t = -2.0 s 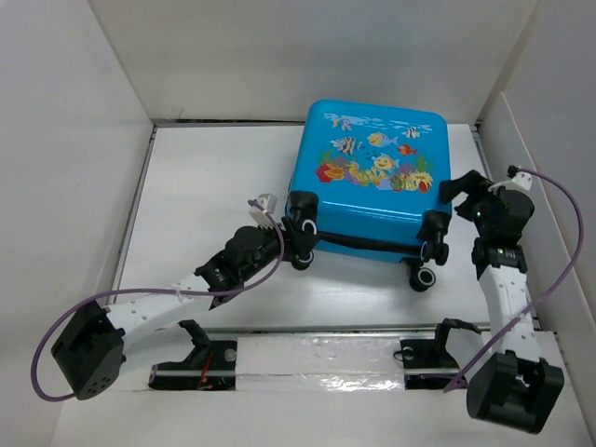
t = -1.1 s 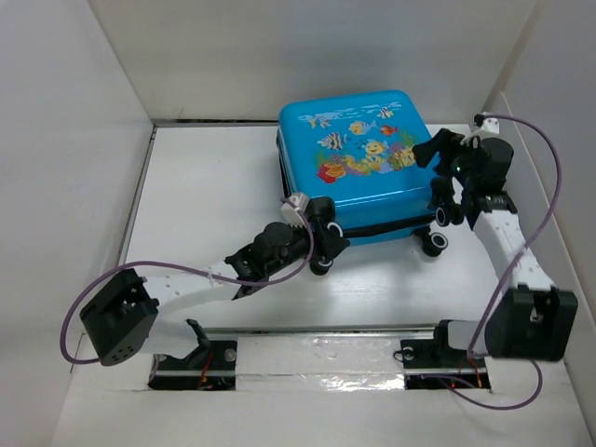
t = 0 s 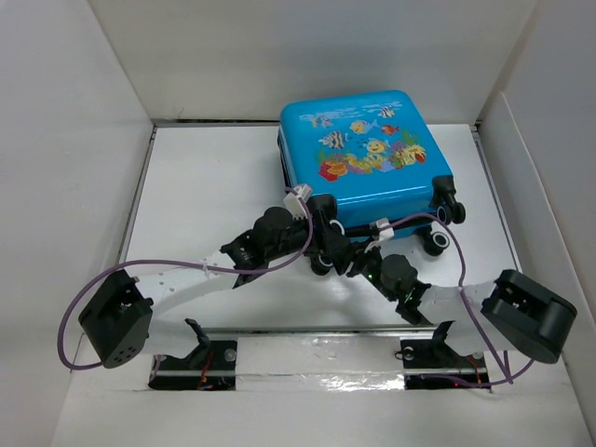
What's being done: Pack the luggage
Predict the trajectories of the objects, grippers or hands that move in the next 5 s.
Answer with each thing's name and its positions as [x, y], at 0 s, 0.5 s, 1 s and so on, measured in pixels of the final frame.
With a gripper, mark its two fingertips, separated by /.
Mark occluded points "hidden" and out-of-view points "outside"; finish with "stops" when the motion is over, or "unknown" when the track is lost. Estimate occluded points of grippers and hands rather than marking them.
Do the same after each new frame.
robot's left gripper: [335, 239]/[349, 240] [335, 234]/[349, 234] [336, 234]/[350, 235] [332, 229]/[345, 229] [306, 218]/[333, 223] [279, 223]/[283, 222] [294, 228]/[298, 228] [315, 232]/[317, 232] [325, 232]/[327, 233] stops
robot's right gripper: [327, 248]/[339, 244] [320, 237]/[326, 236] [311, 245]/[311, 245] [294, 240]/[294, 240] [315, 289]/[331, 281] [332, 230]/[338, 228] [324, 236]/[337, 231] [332, 220]/[354, 214] [322, 222]/[340, 218] [309, 220]/[327, 214] [300, 212]/[321, 208]

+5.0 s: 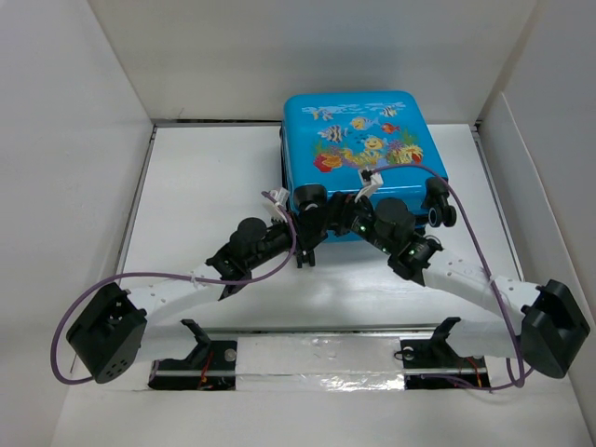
robot's left gripper: [324, 232]/[326, 232] [321, 230]/[323, 231] [309, 230]/[311, 230] [312, 237]/[320, 238] [307, 232]/[322, 231] [315, 227]/[320, 227] [309, 229]/[312, 229] [285, 226]/[287, 225] [277, 209]/[280, 209] [267, 200]/[279, 198] [234, 193]/[260, 180]
robot's right gripper: [300, 212]/[321, 208] [303, 212]/[318, 210] [303, 211]/[319, 210] [300, 210]/[317, 209] [298, 212]/[315, 210] [298, 212]/[314, 210] [305, 210]/[320, 208] [313, 215]/[327, 213] [315, 217]/[328, 216] [317, 214]/[330, 212] [310, 223]/[333, 212]

